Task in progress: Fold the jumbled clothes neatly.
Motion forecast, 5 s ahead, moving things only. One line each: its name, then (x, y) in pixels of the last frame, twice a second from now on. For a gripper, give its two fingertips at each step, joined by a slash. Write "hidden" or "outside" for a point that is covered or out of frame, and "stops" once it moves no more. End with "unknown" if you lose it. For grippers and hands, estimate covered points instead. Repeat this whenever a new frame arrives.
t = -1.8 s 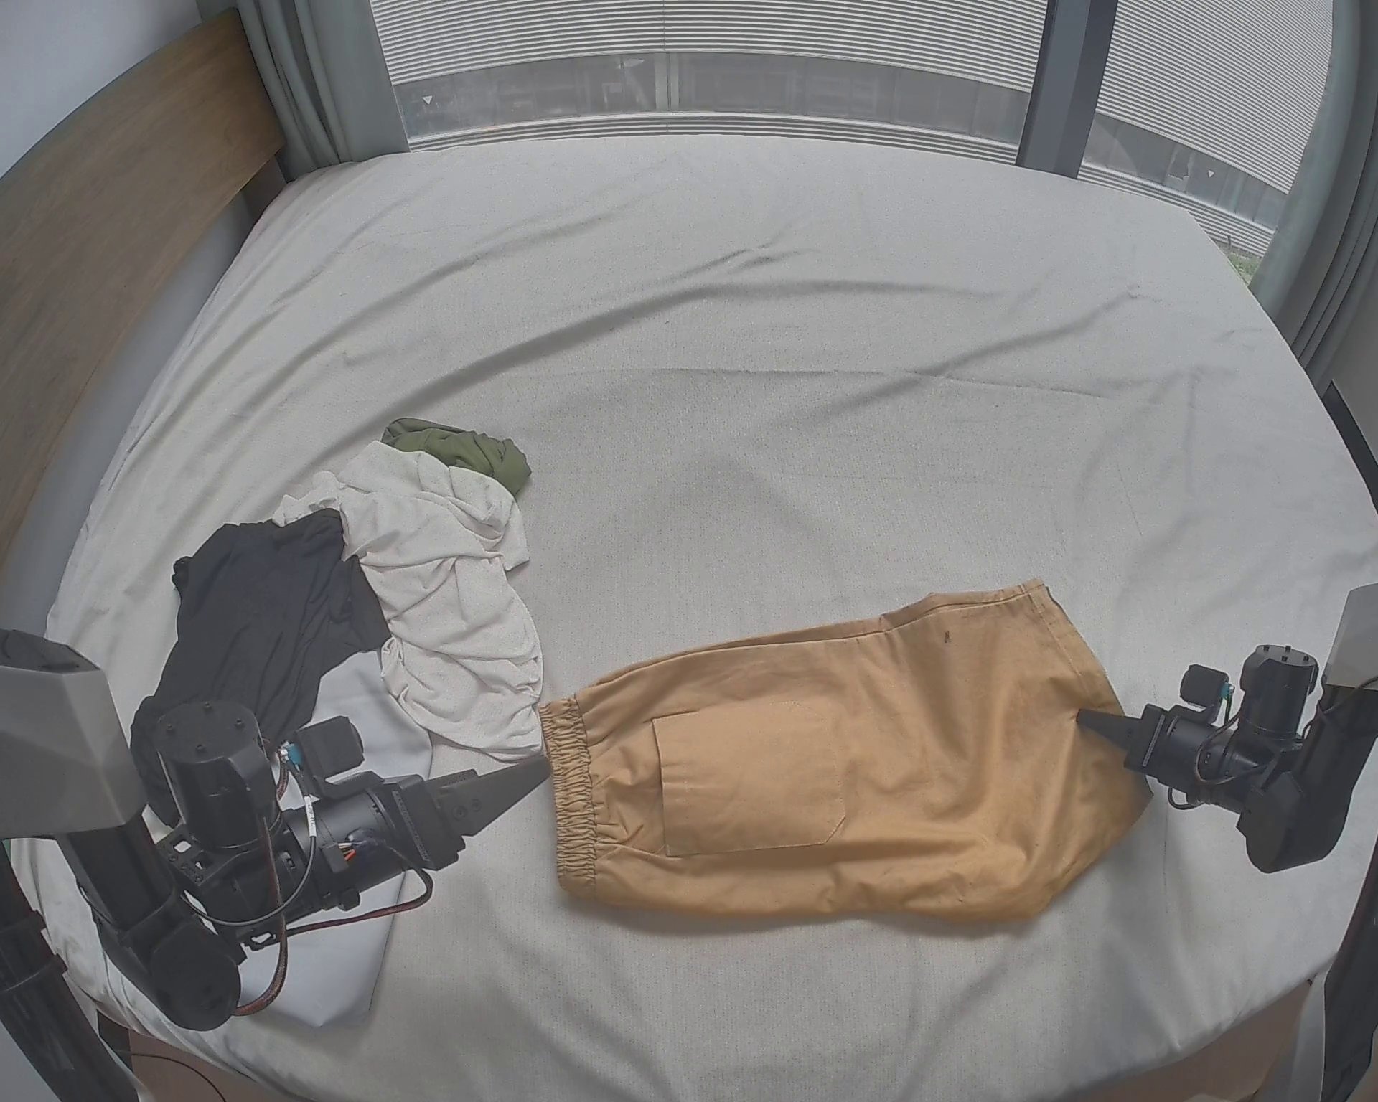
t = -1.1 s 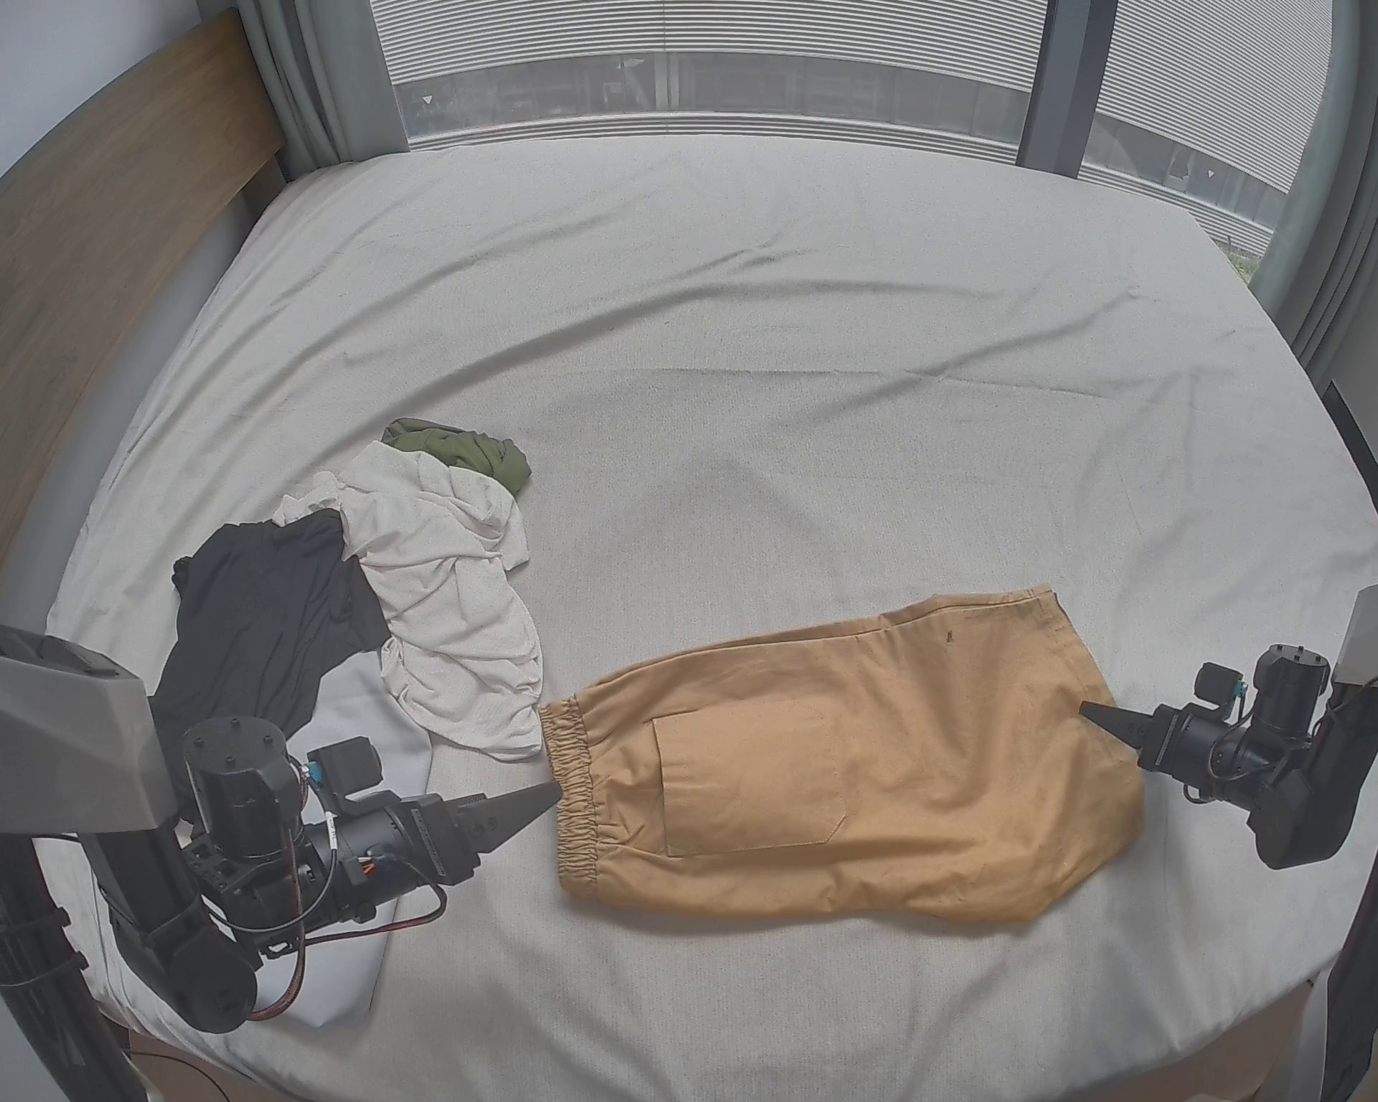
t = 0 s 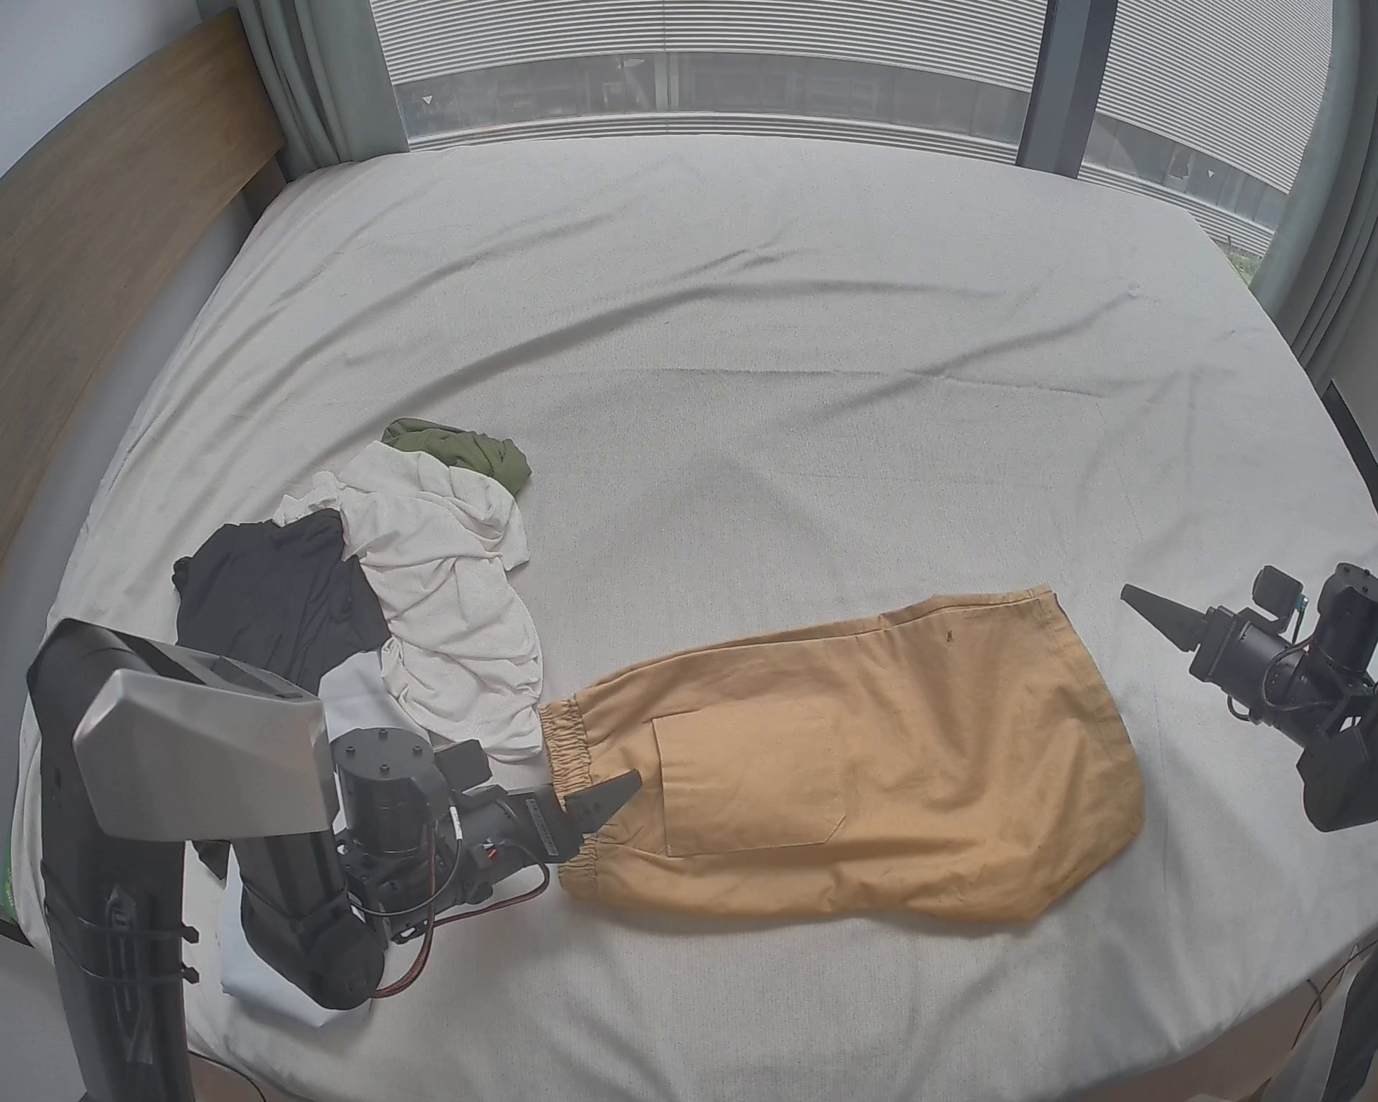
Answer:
tan shorts: (863, 764) (863, 764) (863, 764) (859, 764) (831, 769) (811, 775) (841, 771) (870, 767) (895, 766) (920, 762) (939, 758)
robot's left gripper: (557, 789)/(637, 779) (598, 779)/(670, 756) (609, 783)/(677, 755) (630, 773)/(639, 769) (590, 782)/(599, 778) (544, 775)/(553, 770) (595, 735)/(605, 730) (705, 724)/(716, 720) (792, 703)/(804, 699) (858, 686)/(872, 680) (924, 660)/(938, 653)

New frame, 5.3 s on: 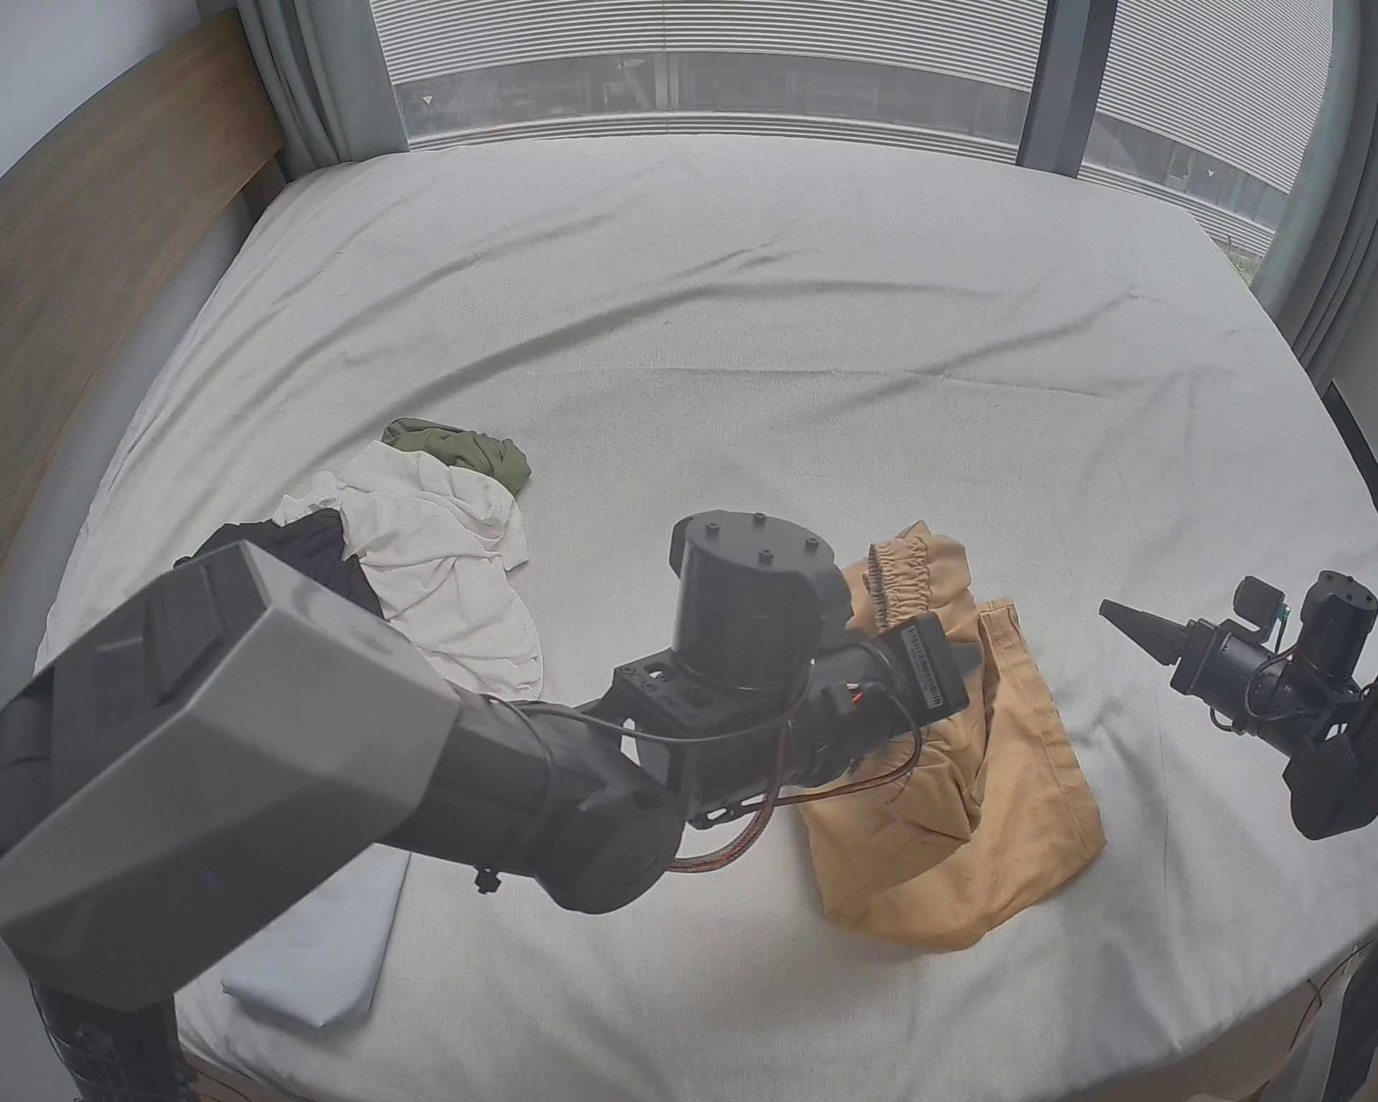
robot's left gripper: (967, 655)/(982, 648) (1013, 668)/(1027, 662) (1009, 698)/(1028, 690) (954, 717)/(1058, 675) (874, 695)/(988, 653) (711, 624)/(833, 582) (508, 654)/(612, 654) (377, 689)/(459, 725) (372, 712)/(454, 754) (370, 738)/(451, 779) (371, 742)/(452, 782)
robot's right gripper: (1108, 601)/(1146, 611) (1106, 600)/(1144, 610) (1106, 598)/(1144, 608) (1106, 598)/(1144, 608) (1098, 619)/(1137, 628) (1074, 642)/(1114, 649) (1073, 644)/(1113, 650) (1091, 653)/(1131, 664) (1090, 750)/(1137, 752) (1061, 797)/(1109, 796) (1017, 835)/(1067, 830)

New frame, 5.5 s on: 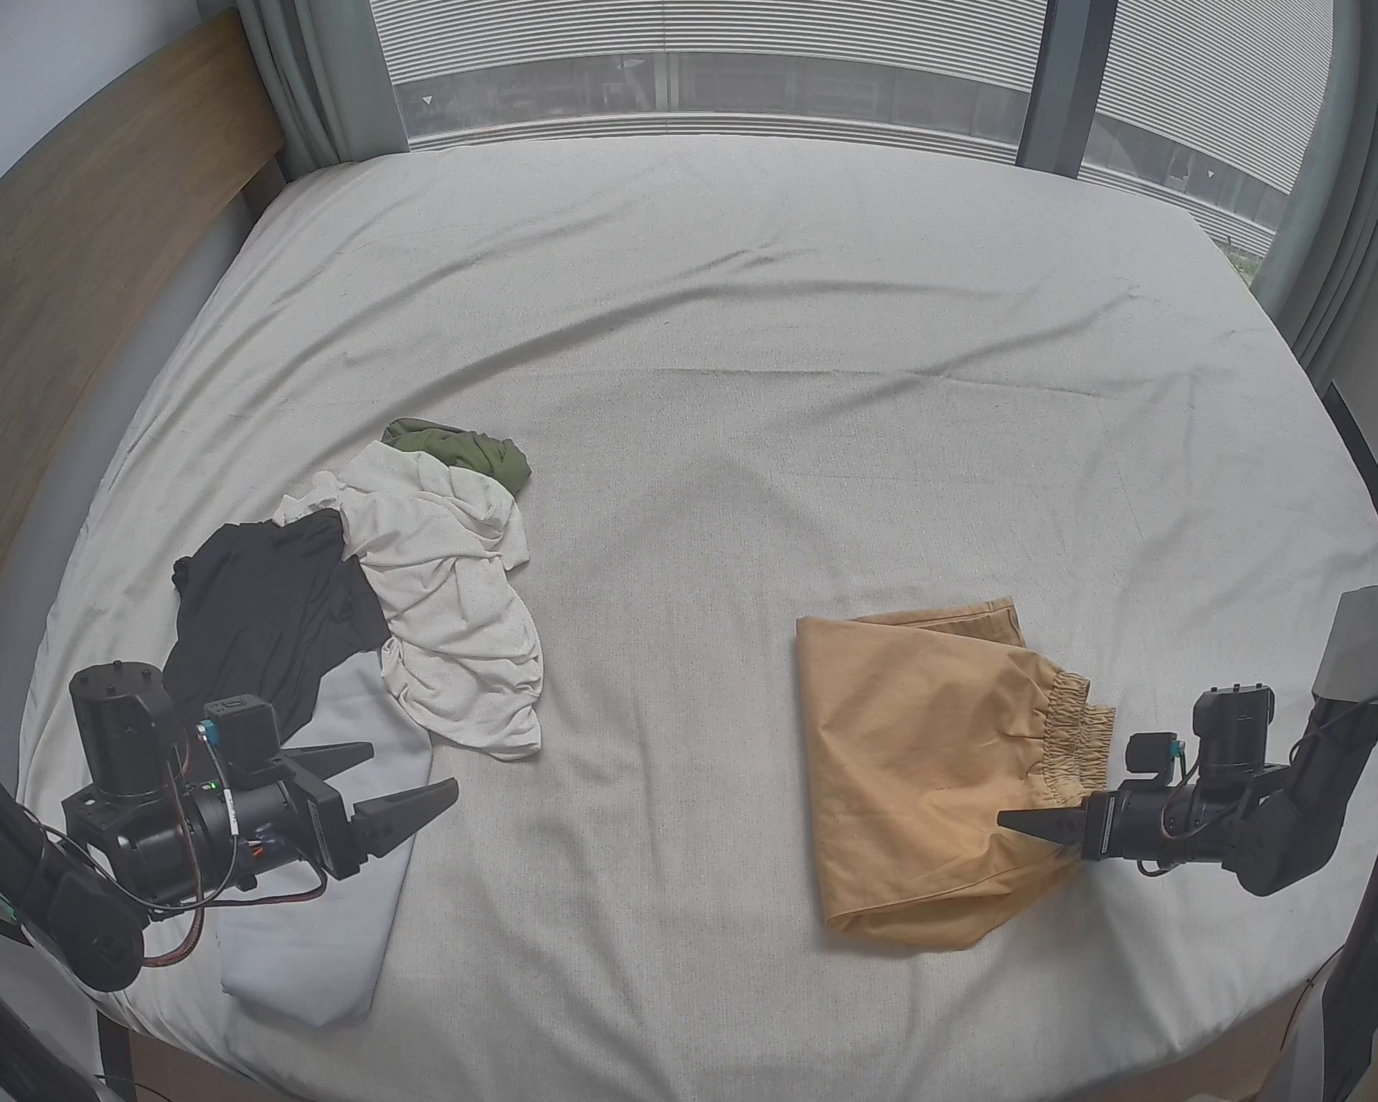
tan shorts: (945, 775) (940, 770) (935, 765) (922, 754) (916, 716) (907, 657) (884, 569) (856, 504) (820, 454) (785, 415) (760, 448)
robot's right gripper: (1000, 811)/(1049, 806) (1010, 824)/(1020, 824) (1006, 792)/(1017, 791) (976, 751)/(985, 749) (975, 691)/(982, 690) (973, 559)/(976, 563) (951, 468)/(953, 476) (914, 400)/(919, 411) (869, 362)/(875, 373) (830, 308)/(837, 319) (806, 385)/(815, 394)

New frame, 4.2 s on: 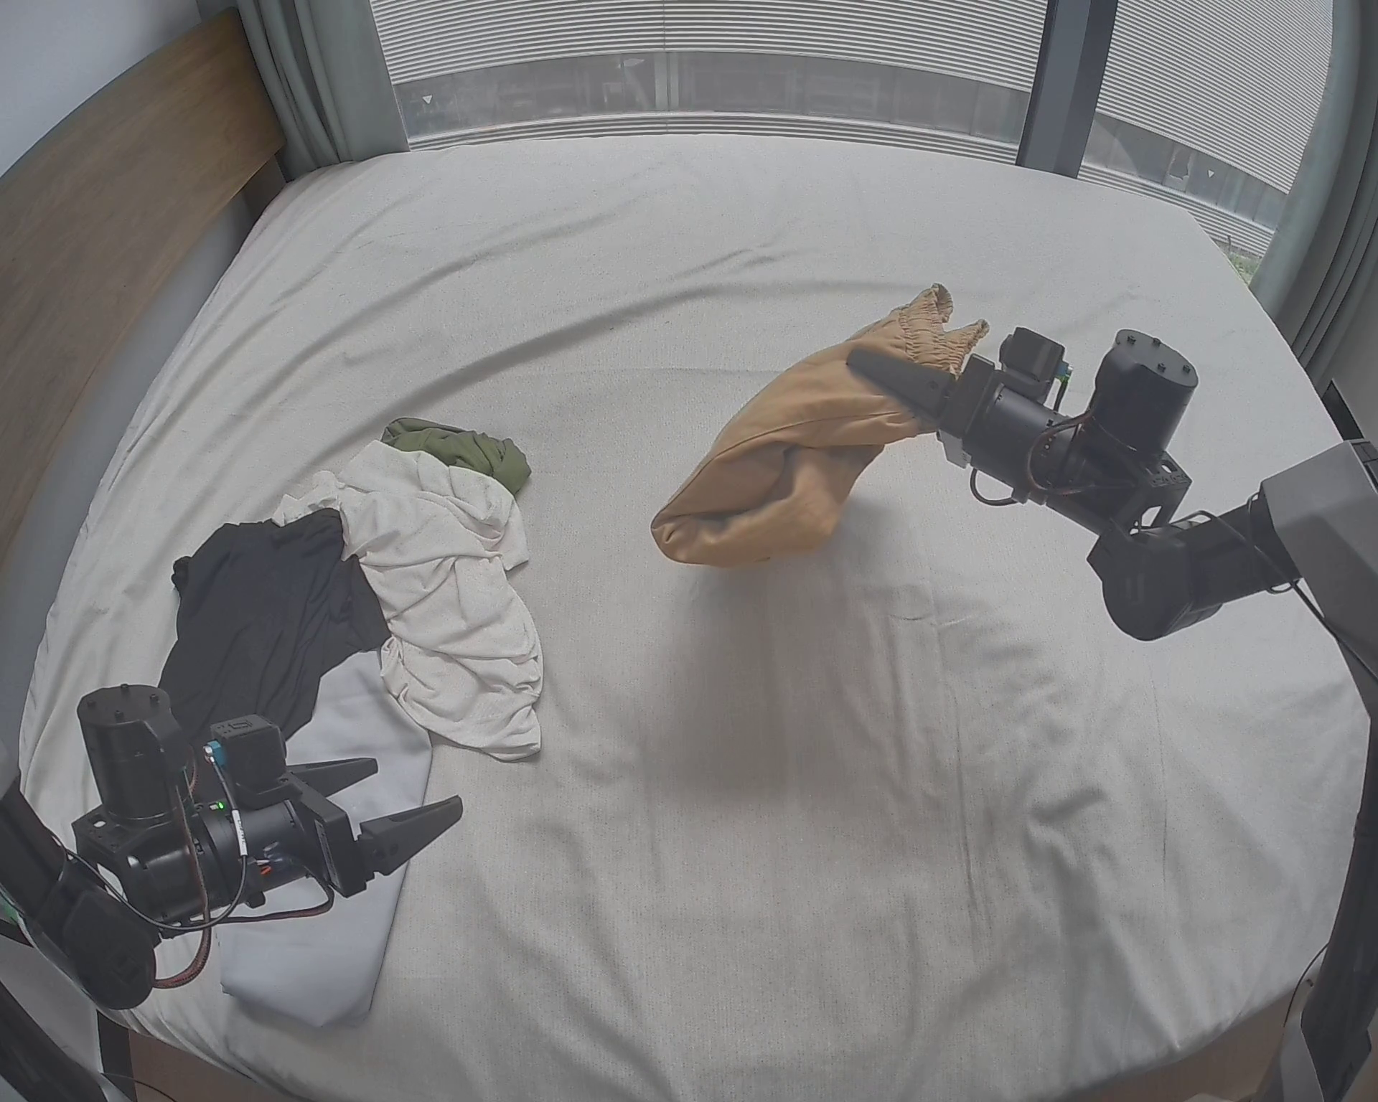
tan shorts: (805, 437) (771, 400) (764, 477) (773, 529) (781, 542) stops
robot's left gripper: (376, 763)/(456, 804) (376, 768)/(457, 810) (376, 772)/(456, 813) (373, 756)/(453, 798) (375, 758)/(455, 800) (378, 738)/(459, 784) (411, 714)/(503, 778) (336, 685)/(434, 742) (204, 798)/(301, 851) (98, 903)/(188, 966) (68, 922)/(166, 980)
robot's right gripper: (848, 346)/(855, 357) (813, 323)/(821, 334) (813, 449)/(823, 457) (834, 541)/(846, 548) (828, 569)/(878, 592) (932, 590)/(985, 612) (1068, 529)/(1108, 551) (1217, 595)/(1233, 589) (1351, 745)/(1344, 689) (1343, 904)/(1367, 813) (1308, 898)/outside

